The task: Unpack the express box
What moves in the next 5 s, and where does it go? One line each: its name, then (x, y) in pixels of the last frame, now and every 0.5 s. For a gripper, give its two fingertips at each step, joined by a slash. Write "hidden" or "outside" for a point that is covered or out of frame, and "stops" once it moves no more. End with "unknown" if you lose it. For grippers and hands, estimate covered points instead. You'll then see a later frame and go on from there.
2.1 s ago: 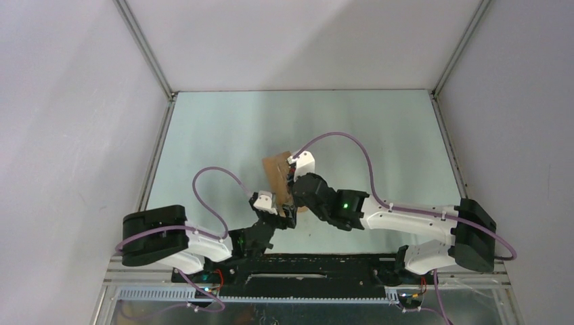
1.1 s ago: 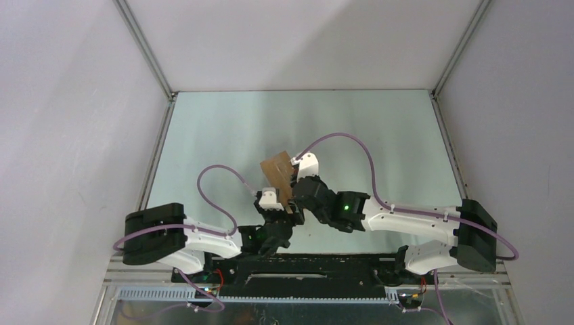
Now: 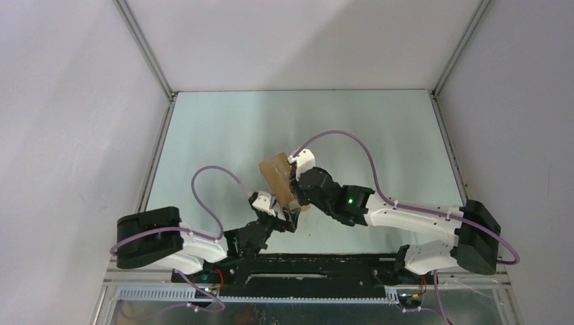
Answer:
robot's left gripper: (277, 200)/(300, 207) (279, 201)/(298, 203) (282, 206)/(299, 201) (282, 210)/(299, 201) (280, 210)/(297, 201) (265, 213)/(286, 204) (252, 185)/(265, 170) (262, 188)/(277, 175) (263, 187)/(277, 176) (262, 189)/(274, 178) (260, 192)/(270, 180)

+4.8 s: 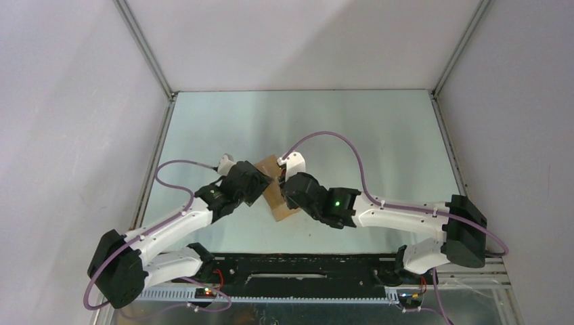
brown cardboard box: (278, 188) (278, 190) (277, 192) (279, 196) (280, 198) (280, 199) (282, 197) (286, 195) (287, 194) (286, 194) (283, 197)
red and black utility knife: (283, 179) (283, 181) (280, 183) (281, 187) stops
robot's left gripper: (260, 191)/(270, 179) (262, 194)/(270, 182) (259, 195)/(267, 183) (254, 190)/(258, 183) (244, 192)/(255, 177) (245, 198)/(265, 181) (251, 196)/(271, 179) (257, 198)/(277, 181) (261, 200)/(281, 186) (265, 195)/(284, 184) (264, 199)/(274, 189)
robot's right gripper: (284, 191)/(288, 188) (286, 193)/(290, 191) (283, 195)/(287, 193) (286, 201)/(291, 199) (286, 204)/(290, 201) (286, 202)/(290, 200) (287, 201)/(291, 198) stops

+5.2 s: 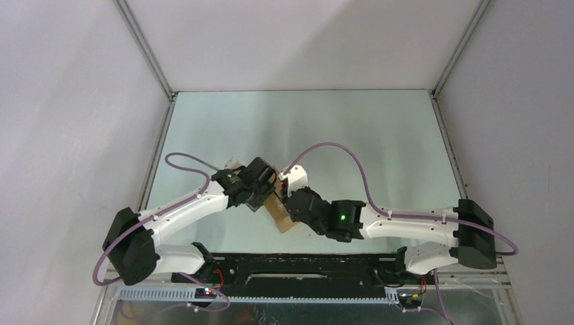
brown cardboard box: (281, 199) (281, 201) (281, 202) (281, 204) (280, 205) (280, 206) (274, 201) (270, 197) (269, 191) (272, 187) (282, 193)
red and black utility knife: (285, 190) (289, 193) (290, 195) (292, 201) (294, 207) (296, 213) (299, 215) (304, 209) (311, 199) (311, 194) (305, 193)
robot's left gripper: (262, 202)/(272, 191) (263, 205)/(272, 193) (262, 206)/(269, 195) (262, 208)/(270, 196) (264, 208)/(271, 197) (263, 211)/(270, 199) (262, 209)/(268, 198) (251, 200)/(257, 189) (245, 197)/(264, 178) (252, 198)/(270, 183) (266, 192)/(282, 179)
robot's right gripper: (286, 200)/(290, 198) (290, 204)/(294, 201) (290, 206)/(294, 204) (292, 211)/(296, 209) (295, 211)/(300, 209) (295, 218)/(299, 216) (298, 221)/(302, 219) (305, 231)/(309, 228) (316, 208)/(319, 206) (310, 210)/(313, 208) (302, 210)/(305, 208)

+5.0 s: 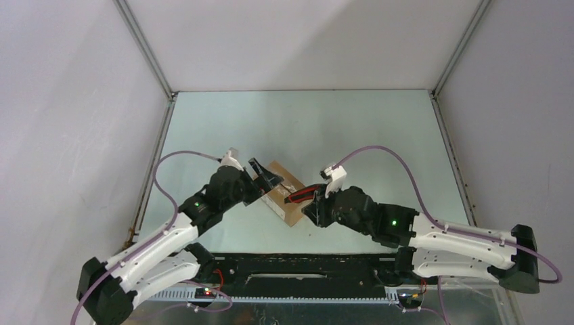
red and black utility knife: (305, 193) (319, 191) (323, 192) (330, 182) (337, 172) (342, 167) (334, 177) (318, 196) stops
robot's left gripper: (265, 190)/(282, 179) (284, 176)/(296, 185) (303, 193)/(308, 206) (311, 205)/(311, 206) (322, 192)/(322, 193) (329, 190)/(329, 190) (303, 175)/(312, 183) (315, 163)/(325, 173) (324, 171)/(330, 179) (331, 172)/(331, 173) (331, 166)/(331, 166)
robot's right gripper: (303, 209)/(306, 207) (315, 209)/(317, 206) (318, 211)/(320, 209) (317, 210)/(319, 208) (326, 182)/(336, 176) (321, 176)/(323, 176) (322, 179)/(324, 179) (306, 206)/(307, 204) (304, 210)/(305, 208) (304, 208)/(305, 207) (303, 205)/(304, 203)

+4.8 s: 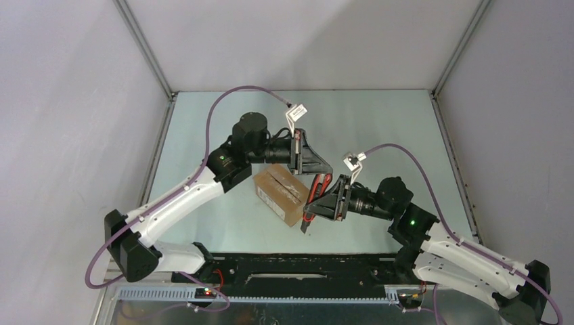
brown cardboard box: (283, 194) (283, 194) (283, 194) (283, 194) (283, 194) (283, 194) (290, 197) (294, 203) stops
red and black utility knife: (317, 199) (318, 196) (319, 195) (323, 195) (327, 197) (325, 201) (333, 187) (337, 183) (350, 179) (357, 175) (356, 172)
robot's left gripper: (331, 167)/(331, 168) (331, 163)/(331, 163) (331, 160)/(332, 160) (338, 161)/(338, 161) (256, 140)/(276, 131) (241, 171)/(250, 164) (255, 191)/(259, 188) (248, 207)/(263, 199) (259, 171)/(284, 181) (266, 177)/(285, 199) (270, 185)/(287, 208)
robot's right gripper: (304, 206)/(305, 204) (303, 203)/(304, 201) (304, 201)/(305, 199) (304, 202)/(305, 200) (317, 195)/(320, 195) (314, 207)/(317, 208) (320, 191)/(323, 192) (325, 186)/(329, 187) (337, 181)/(341, 183) (343, 173)/(345, 176) (342, 168)/(344, 171)

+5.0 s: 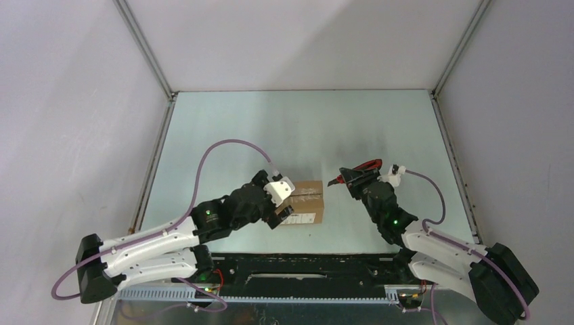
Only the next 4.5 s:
robot's left gripper: (270, 185)/(287, 208) (279, 184)/(291, 210) (292, 191)/(298, 218) (293, 188)/(301, 216) (295, 191)/(301, 218) (297, 189)/(304, 216) (298, 186)/(307, 213) (299, 187)/(308, 214) (301, 190)/(309, 217) (301, 192)/(309, 219)

